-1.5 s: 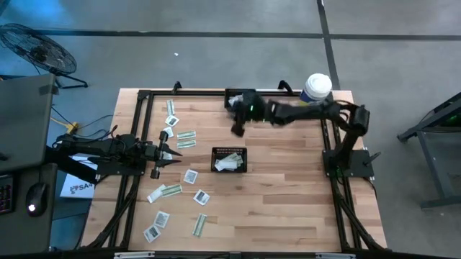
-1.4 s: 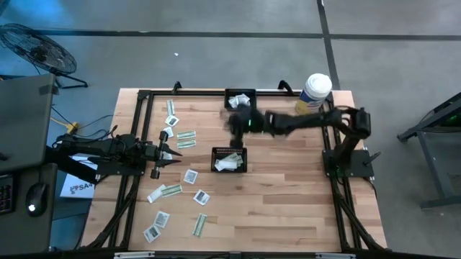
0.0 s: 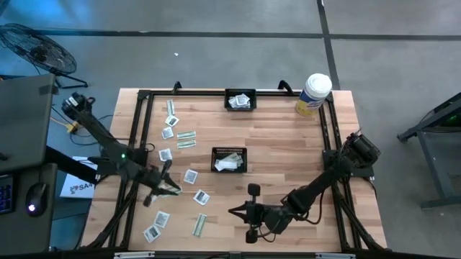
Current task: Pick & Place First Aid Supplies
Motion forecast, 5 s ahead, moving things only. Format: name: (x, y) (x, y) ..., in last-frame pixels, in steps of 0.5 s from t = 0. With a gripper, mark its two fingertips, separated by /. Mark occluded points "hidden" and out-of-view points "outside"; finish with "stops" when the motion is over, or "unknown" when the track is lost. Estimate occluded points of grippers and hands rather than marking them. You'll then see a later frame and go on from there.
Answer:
white square wipe packet: (202, 197) (202, 197) (202, 197) (203, 196) (204, 196) (205, 195) (204, 198) (223, 140) (230, 125) (237, 110) (241, 100)
robot's left gripper: (181, 190)/(179, 194) (188, 196)/(186, 200) (200, 203)/(198, 208) (205, 200)/(203, 208) (205, 197)/(204, 201) (205, 198)/(205, 198) (206, 203)/(206, 203) (226, 143)/(226, 143) (241, 103)/(241, 103) (240, 100)/(240, 100) (236, 96)/(237, 99)

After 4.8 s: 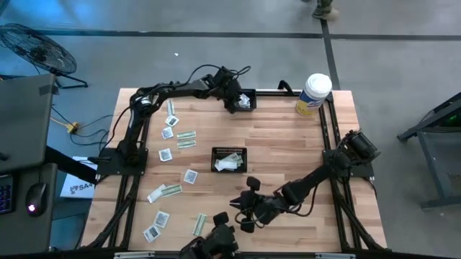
robot's left gripper: (238, 96)/(239, 99) (224, 103)/(224, 106) (202, 127)/(203, 131) (193, 138)/(194, 142) (193, 137)/(194, 141) (187, 136)/(189, 140) (189, 134)/(193, 140) (191, 138)/(196, 142) (194, 139)/(199, 144) (198, 146)/(198, 146) (207, 151)/(207, 151)
robot's right gripper: (230, 205)/(230, 203) (231, 197)/(231, 195) (230, 196)/(231, 193) (231, 192)/(231, 192) (257, 160)/(257, 160) (269, 151)/(269, 151) stops

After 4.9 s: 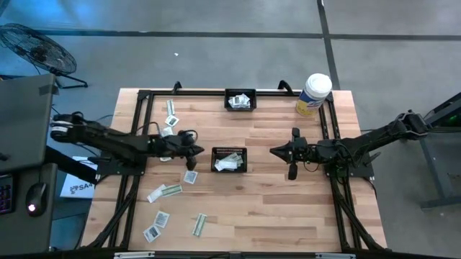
robot's left gripper: (204, 149)/(204, 149) (219, 163)/(219, 163) (237, 160)/(237, 160) (237, 157)/(239, 160) (230, 153)/(233, 163) (191, 136)/(196, 144) (173, 129)/(181, 131) (175, 130)/(184, 132) (170, 131)/(178, 133) (173, 132)/(181, 135) (172, 135)/(180, 137)

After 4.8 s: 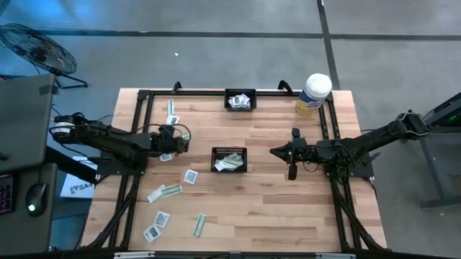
green wrapped bandage: (181, 138) (186, 142) (189, 148) (189, 150) (187, 146) (202, 141) (220, 158) (231, 163) stops
robot's left gripper: (173, 135)/(181, 137) (176, 138)/(182, 141) (180, 144)/(186, 148) (179, 146)/(185, 148) (181, 146)/(182, 147) (197, 139)/(197, 139) (217, 154)/(217, 154) (225, 158)/(225, 158) (228, 156)/(228, 156) (227, 153)/(230, 159) (200, 180)/(201, 189)
robot's right gripper: (269, 152)/(269, 151) (269, 152)/(269, 151) (269, 152)/(269, 151) (269, 152)/(269, 151) (269, 152)/(269, 151) (269, 152)/(269, 151) (269, 152)/(269, 151) (269, 152)/(269, 151) (269, 151)/(269, 150) (269, 153)/(269, 152) (264, 165)/(264, 164)

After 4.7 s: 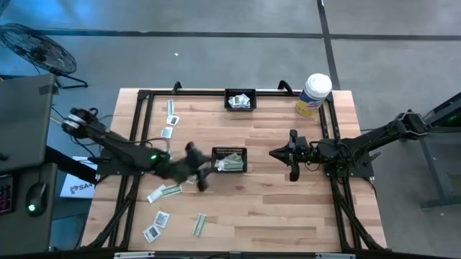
white square wipe packet: (190, 176) (190, 176) (190, 176) (190, 176) (190, 176) (190, 176) (190, 176) (194, 177) (196, 178) (210, 150) (227, 115)
robot's left gripper: (216, 159)/(218, 166) (199, 180)/(201, 188) (193, 174)/(196, 183) (187, 181)/(188, 190) (186, 182)/(187, 191) (189, 181)/(189, 189) (191, 177)/(191, 184) (193, 179)/(193, 181) (195, 181)/(195, 181) (215, 145)/(215, 145) (233, 107)/(233, 107)
robot's right gripper: (268, 154)/(268, 154) (262, 171)/(262, 171) (256, 186)/(256, 185) (256, 191)/(255, 190) (254, 196)/(254, 195) (255, 197)/(254, 196) (254, 196)/(254, 196) (254, 197)/(254, 196) (254, 197)/(254, 196) (250, 201)/(250, 200) (250, 204)/(249, 203)

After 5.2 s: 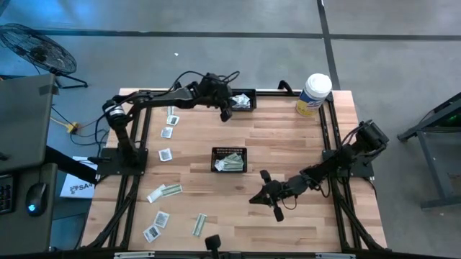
green wrapped bandage: (200, 224) (200, 224) (200, 224) (200, 224) (200, 224) (200, 224) (200, 223) (200, 223) (205, 214) (220, 180) (227, 167)
robot's left gripper: (235, 103)/(235, 103) (242, 100)/(242, 100) (239, 96)/(240, 99) (235, 103)/(236, 108) (207, 146)/(207, 151) (195, 168)/(195, 174) (195, 166)/(195, 172) (195, 162)/(195, 168) (194, 158)/(195, 164) stops
robot's right gripper: (250, 204)/(249, 203) (246, 195)/(246, 195) (245, 191)/(245, 191) (240, 192)/(240, 191) (219, 208)/(219, 206) (202, 222)/(202, 217) (203, 219)/(204, 214) (205, 215)/(206, 210) (208, 208)/(208, 207) (234, 162)/(234, 162) (237, 152)/(237, 152)

